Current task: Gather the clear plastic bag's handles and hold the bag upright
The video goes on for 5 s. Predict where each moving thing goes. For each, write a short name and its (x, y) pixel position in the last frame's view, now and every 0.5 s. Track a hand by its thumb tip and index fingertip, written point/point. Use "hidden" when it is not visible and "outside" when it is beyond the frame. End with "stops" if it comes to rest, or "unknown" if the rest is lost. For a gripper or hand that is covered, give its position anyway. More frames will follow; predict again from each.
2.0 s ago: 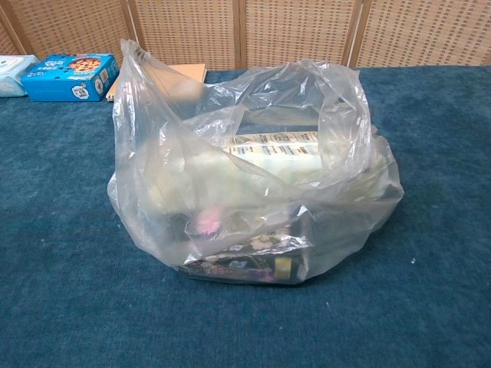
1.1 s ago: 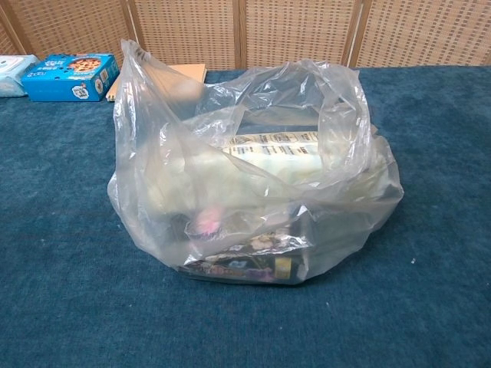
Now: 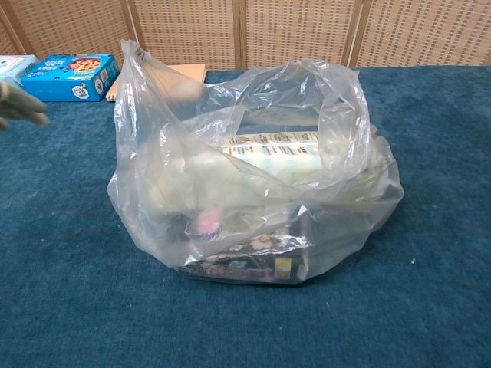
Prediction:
clear plastic bag with packages: (250, 173) (250, 173) (257, 176) (259, 176) (260, 172) (258, 165) (249, 152) (243, 140) stops
left robot hand: (5, 90)/(45, 107) (119, 81)/(157, 103) (184, 43)/(221, 90) (203, 16)/(240, 79) (196, 0)/(259, 42) (150, 0)/(243, 6) (115, 0)/(215, 0) outside outside outside outside
right robot hand: outside outside outside outside outside outside outside outside outside (460, 90)/(452, 13) (395, 93)/(387, 20)

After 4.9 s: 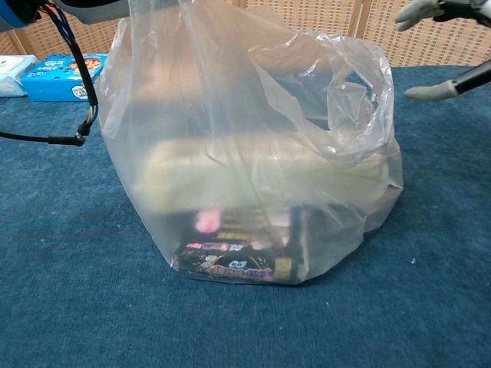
clear plastic bag with packages: (242, 136) (245, 138) (250, 139) (253, 133) (268, 127) (275, 126) (278, 126) (278, 125) (277, 126) (276, 128) (275, 130)
right robot hand: (405, 93)/(396, 20) (355, 95)/(349, 22) (314, 53)/(321, 2) outside outside outside outside outside outside outside outside

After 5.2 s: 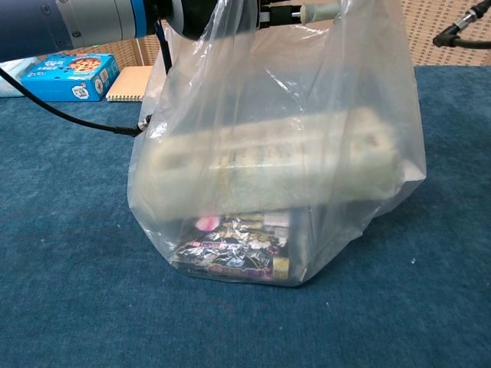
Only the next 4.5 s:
clear plastic bag with packages: (275, 130) (272, 130) (272, 130) (271, 129) (265, 128) (259, 125) (256, 109) (266, 84) (277, 52) (266, 27)

